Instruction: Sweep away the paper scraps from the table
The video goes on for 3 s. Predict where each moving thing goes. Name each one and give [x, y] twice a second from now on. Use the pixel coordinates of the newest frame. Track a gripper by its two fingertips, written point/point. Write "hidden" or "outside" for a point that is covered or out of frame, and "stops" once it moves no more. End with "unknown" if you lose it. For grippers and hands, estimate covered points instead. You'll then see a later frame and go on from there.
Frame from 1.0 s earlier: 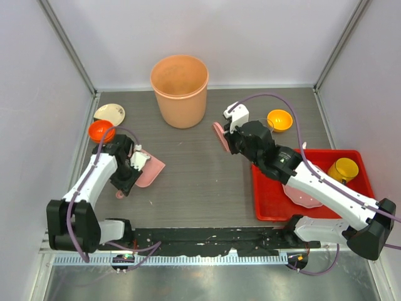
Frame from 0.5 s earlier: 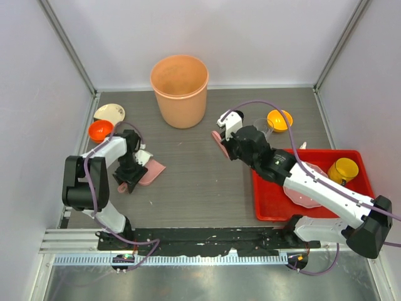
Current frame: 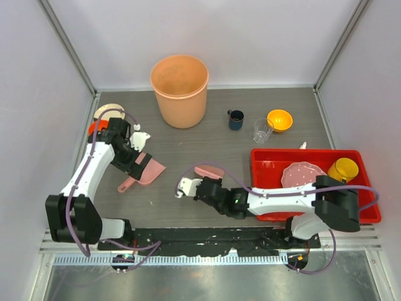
robot's left gripper: [122, 167]/[140, 178] [120, 164]/[138, 175] [120, 162]/[139, 173] [117, 159]/[138, 166] [109, 159]/[131, 158] [112, 151]/[134, 149] [114, 151]/[135, 149]
robot's right gripper: [205, 178]/[206, 176] [190, 214]/[192, 193] [203, 181]/[211, 163] [250, 137]/[266, 139] [289, 142]/[306, 151] [300, 144]/[317, 156] [294, 146]/[311, 156]

